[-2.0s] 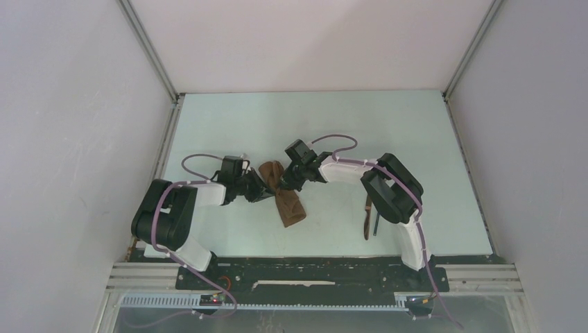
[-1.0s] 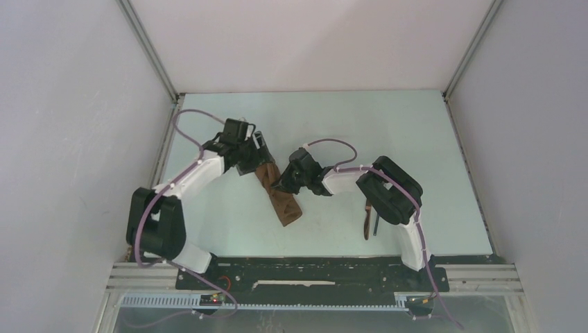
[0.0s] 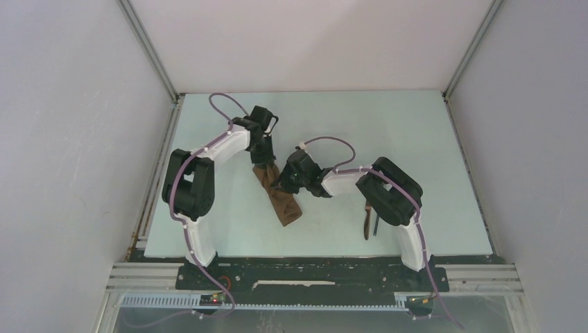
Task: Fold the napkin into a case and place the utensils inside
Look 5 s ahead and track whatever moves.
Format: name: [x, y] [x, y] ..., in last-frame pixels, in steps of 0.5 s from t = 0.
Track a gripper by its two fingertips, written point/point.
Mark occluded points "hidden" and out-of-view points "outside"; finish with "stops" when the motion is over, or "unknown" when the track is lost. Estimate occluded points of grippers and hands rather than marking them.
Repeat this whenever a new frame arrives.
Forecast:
robot's left gripper: [268, 168]/[272, 168] [265, 166]/[265, 166] [264, 166]/[264, 166] [265, 166]/[265, 166] [265, 166]/[265, 166] [265, 165]/[265, 165] [258, 167]/[265, 164] [252, 175]/[257, 173] [259, 174]/[264, 173] [260, 172]/[260, 172] [258, 173]/[258, 173]
robot's right gripper: [272, 187]/[272, 187] [267, 182]/[279, 180] [263, 172]/[270, 168] [263, 170]/[269, 167] [262, 169]/[268, 167] [261, 171]/[266, 169] [263, 171]/[263, 171] [266, 170]/[266, 170] [268, 170]/[268, 170] [267, 172]/[267, 172] [265, 178]/[265, 178]

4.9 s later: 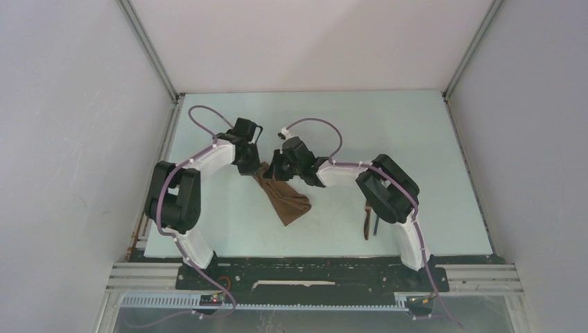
brown cloth napkin: [283, 195] [284, 196] [284, 196] [283, 196] [281, 195] [277, 194] [271, 192] stops
robot's left gripper: [258, 174]/[258, 174] [258, 174]/[258, 174] [256, 176]/[256, 176] [254, 177]/[254, 177] [255, 177]/[255, 177] [255, 176]/[255, 176] [253, 182]/[253, 182] [238, 172]/[245, 170] [238, 171]/[241, 170] [240, 171]/[240, 171] [240, 177]/[240, 177]
robot's right gripper: [264, 177]/[264, 177] [270, 183]/[270, 183] [265, 181]/[265, 181] [260, 183]/[265, 182] [259, 180]/[259, 180] [257, 177]/[257, 177] [247, 176]/[247, 176] [246, 176]/[246, 176] [245, 176]/[245, 176] [244, 177]/[244, 177] [242, 184]/[247, 183]

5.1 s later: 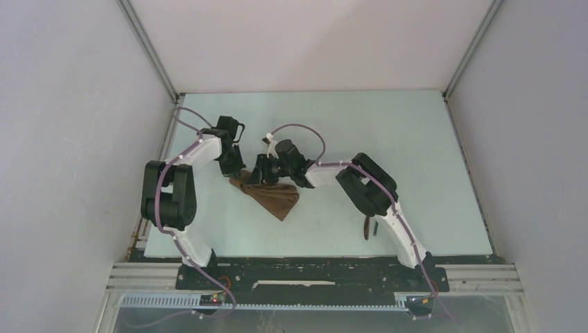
robot's left gripper: [239, 178]/[239, 178] [239, 176]/[239, 176] [239, 176]/[239, 176] [233, 168]/[238, 165] [237, 175]/[237, 175] [240, 177]/[240, 177] [240, 177]/[240, 177] [240, 177]/[240, 177] [240, 177]/[240, 177] [240, 177]/[240, 177] [232, 195]/[238, 189]
robot's right gripper: [246, 183]/[250, 183] [243, 181]/[243, 181] [237, 185]/[237, 185] [240, 184]/[240, 184] [240, 184]/[240, 184] [243, 184]/[243, 184] [259, 190]/[271, 176] [265, 201]/[272, 181] [266, 204]/[271, 189] [269, 195]/[269, 195] [269, 196]/[269, 196]

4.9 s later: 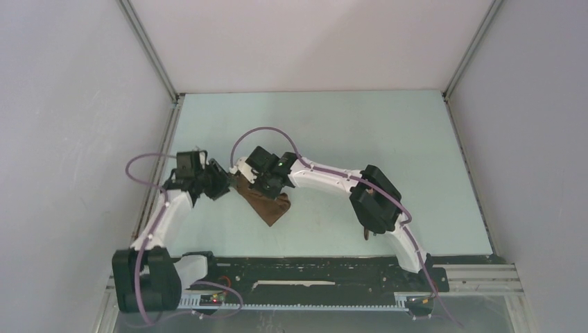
robot's left gripper: [230, 189]/[237, 182] [260, 213]/[260, 213] [262, 210]/[262, 210] [261, 211]/[261, 211] [247, 178]/[247, 178] [249, 186]/[249, 186] [246, 189]/[246, 189] [245, 189]/[245, 189] [236, 170]/[236, 170] [232, 187]/[232, 187] [231, 183]/[231, 183]
robot's right gripper: [269, 195]/[269, 195] [266, 197]/[266, 197] [260, 200]/[260, 200] [263, 202]/[263, 202] [262, 204]/[262, 204] [262, 204]/[262, 204] [247, 197]/[258, 193] [261, 214]/[264, 213] [262, 213]/[263, 212] [258, 211]/[260, 211] [233, 172]/[233, 172]

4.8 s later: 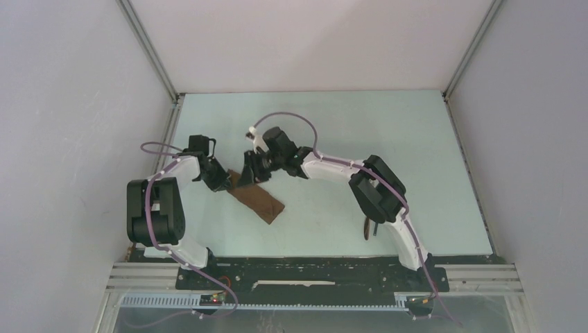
robot's left gripper: [231, 187]/[231, 187] [227, 178]/[228, 177] [222, 181]/[225, 179] [224, 183]/[225, 182] [227, 181]/[227, 181] [226, 180]/[229, 177] [214, 180]/[221, 177] [217, 179]/[221, 178] [221, 176]/[221, 176] [225, 175]/[225, 175] [212, 168]/[215, 167]
robot's right gripper: [239, 186]/[243, 185] [239, 184]/[239, 184] [232, 187]/[232, 187] [231, 186]/[231, 186] [228, 184]/[228, 184] stops

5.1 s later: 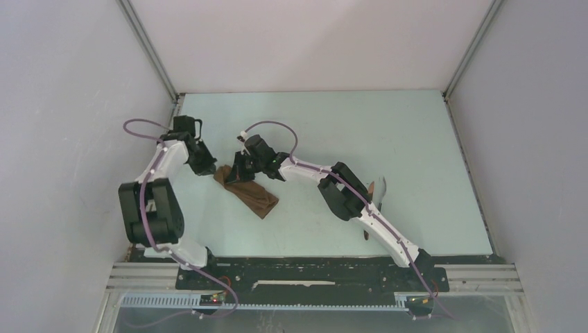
brown cloth napkin: [246, 191] [246, 191] [246, 191] [246, 191] [247, 193] [249, 194] [252, 195] [267, 188] [282, 180] [288, 178] [291, 177]
robot's left gripper: [216, 172]/[216, 172] [224, 179]/[224, 179] [226, 179]/[226, 179] [226, 178]/[226, 178] [226, 178]/[226, 178] [226, 178]/[226, 178] [199, 152]/[204, 149] [211, 158]/[217, 155] [256, 165]/[260, 162] [274, 159]/[278, 156] [282, 155]/[287, 152]
robot's right gripper: [227, 183]/[227, 183] [227, 183]/[227, 183] [230, 187]/[238, 183] [237, 202]/[245, 184] [245, 207]/[251, 191] [251, 202]/[253, 198] [253, 202]/[253, 202] [276, 189]/[276, 189] [299, 179]/[301, 182] [292, 182]/[300, 180] [303, 190]/[311, 191]

